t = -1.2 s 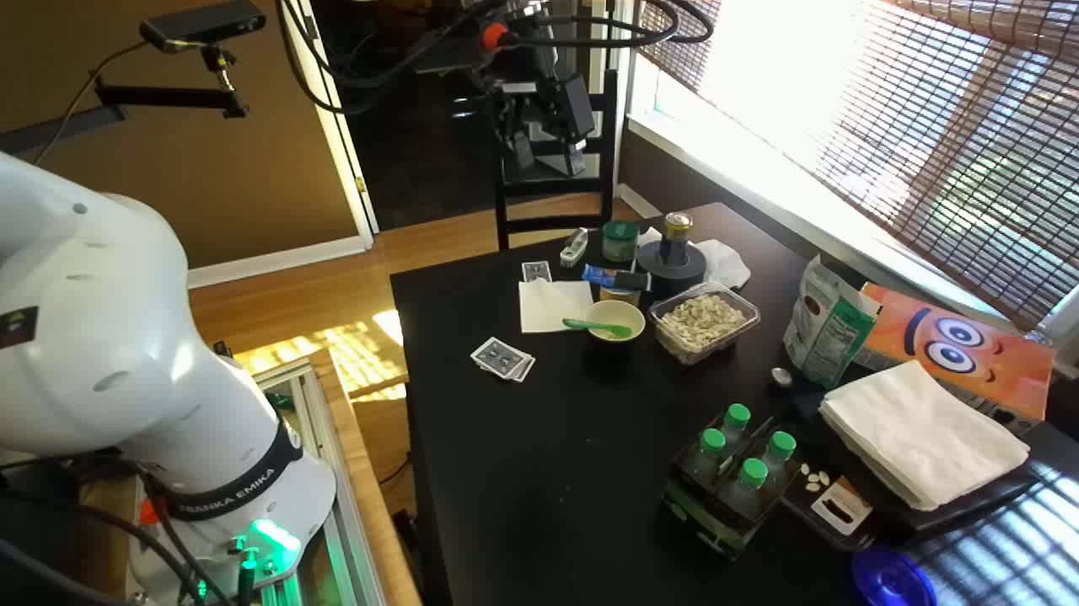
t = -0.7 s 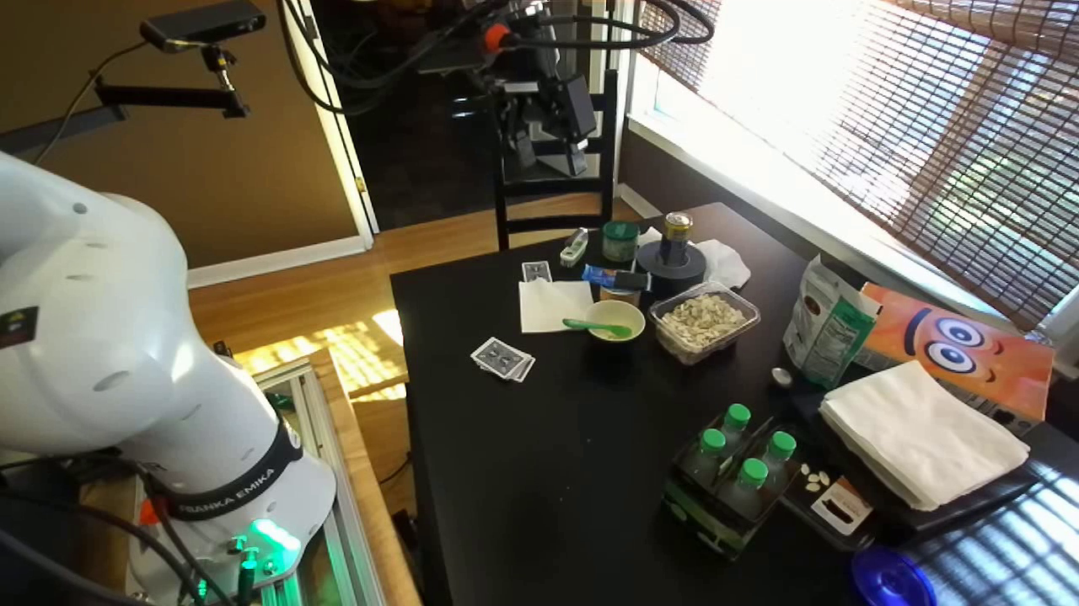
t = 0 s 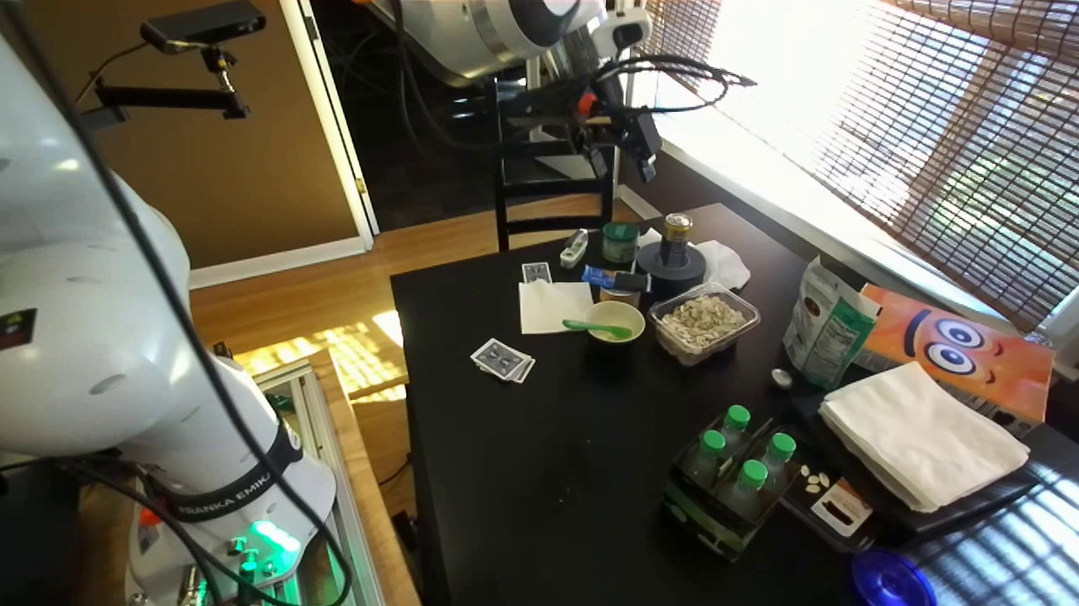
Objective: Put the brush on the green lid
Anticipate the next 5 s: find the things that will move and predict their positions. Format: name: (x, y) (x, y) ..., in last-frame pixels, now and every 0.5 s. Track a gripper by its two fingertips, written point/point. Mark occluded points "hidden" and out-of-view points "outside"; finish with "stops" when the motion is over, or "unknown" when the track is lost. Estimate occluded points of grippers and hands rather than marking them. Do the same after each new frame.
white and green brush: (575, 247) (575, 247) (575, 247) (575, 247) (575, 247) (578, 248) (581, 246) (589, 217) (601, 187) (611, 199) (621, 211)
gripper: (649, 179)/(605, 175) (636, 213)/(600, 204) (633, 214)/(597, 203) (602, 229)/(568, 219) (601, 241)/(569, 230) (589, 243)/(567, 234) (583, 251)/(575, 247) (578, 212)/(570, 209) (601, 185)/(592, 183) (621, 201)/(612, 200) (625, 213)/(616, 211)

